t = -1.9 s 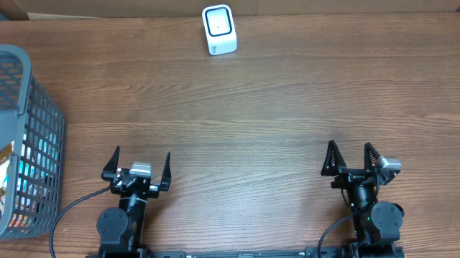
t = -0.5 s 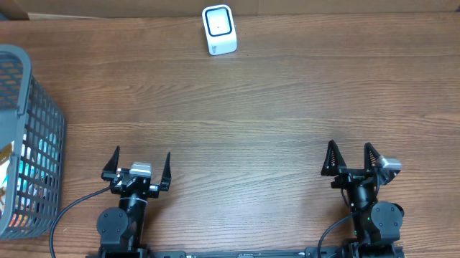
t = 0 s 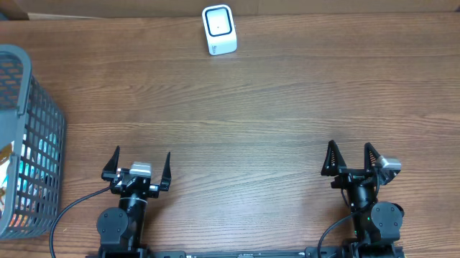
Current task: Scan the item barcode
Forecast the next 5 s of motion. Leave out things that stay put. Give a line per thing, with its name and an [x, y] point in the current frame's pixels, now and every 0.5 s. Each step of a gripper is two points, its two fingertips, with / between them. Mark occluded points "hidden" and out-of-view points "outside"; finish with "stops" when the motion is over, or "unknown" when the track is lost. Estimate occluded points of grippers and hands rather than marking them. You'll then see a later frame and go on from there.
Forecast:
robot's left gripper: [123, 148]/[162, 153] [123, 148]/[162, 153] [123, 149]/[162, 153] [123, 149]/[162, 152] [123, 151]/[162, 153] [123, 140]/[164, 146] [120, 113]/[164, 118] [134, 98]/[173, 101] [20, 68]/[70, 47] outside/[41, 56] outside/[17, 51]

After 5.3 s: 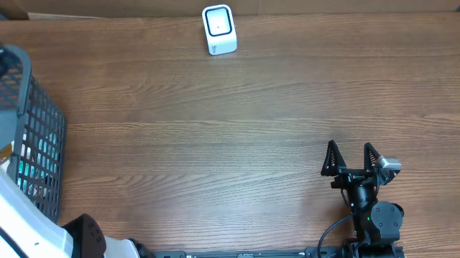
robot's left gripper: outside outside outside [2, 182]/[21, 154] [3, 182]/[21, 156] [7, 183]/[23, 162] [15, 182]/[24, 170] [9, 182]/[24, 162] [17, 172]/[20, 168] [11, 161]/[11, 161] outside/[1, 141]

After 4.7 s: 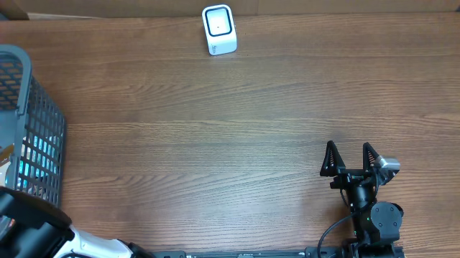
small teal tissue pack: hidden hidden hidden hidden hidden [1, 114] [78, 68] [178, 89] [226, 114] [233, 118] [233, 118]
robot's left gripper: outside outside/[18, 144] [7, 180]/[33, 154] [12, 176]/[34, 159] [15, 165]/[16, 164] outside [74, 42]/[75, 41] [188, 77]/[191, 77] [210, 105]/[242, 105] [172, 78]/[210, 75] [37, 103]/[80, 79]

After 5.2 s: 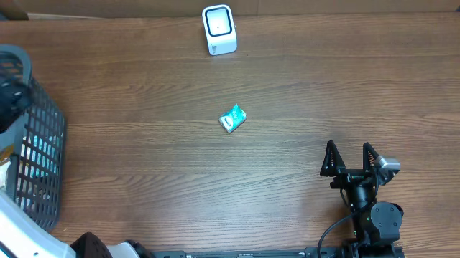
large teal wipes packet: [36, 156] [36, 156] [36, 156] [36, 156] [38, 146] [39, 141] [24, 130] [16, 141] [23, 111] [35, 69] [75, 61]
white and brown snack bag: [9, 159] [9, 159] [9, 159] [10, 152] [14, 145] [17, 146] [15, 157] [13, 164] stops
robot's left gripper: outside/[19, 95] outside/[0, 133] [18, 186]/[32, 156] [29, 182]/[43, 154] [36, 165]/[46, 150] [45, 156]/[45, 156] [22, 142]/[22, 141] [8, 149]/[8, 149] [12, 157]/[12, 157] outside [93, 65]/[93, 65]

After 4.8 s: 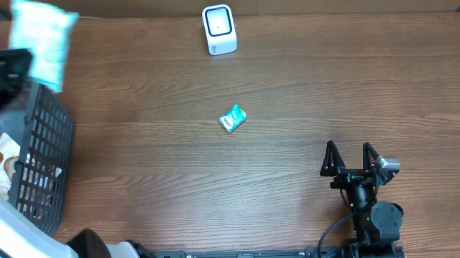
large teal wipes packet: [42, 44] [125, 86] [209, 127] [232, 146] [241, 160] stops
robot's left gripper: [33, 58]/[33, 58] [156, 82]/[157, 82] [205, 123]/[205, 123] [230, 151]/[230, 151] [225, 147]/[243, 149] [190, 86]/[211, 87] [37, 90]/[63, 74] outside outside [3, 163]/[16, 140] [19, 172]/[37, 149]

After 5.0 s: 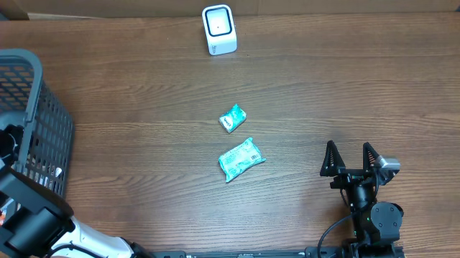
white and brown snack bag: [11, 166] [11, 166] [11, 166] [11, 163] [11, 162] [11, 162] [11, 162] [18, 156] [15, 128] [9, 96] [4, 63]
robot's left gripper: [19, 172]/[37, 149] [30, 184]/[48, 164] [37, 179]/[37, 178] [6, 159]/[7, 159] outside [12, 194]/[24, 170] [29, 199]/[42, 173] [39, 197]/[48, 180] [39, 190]/[43, 183] outside outside

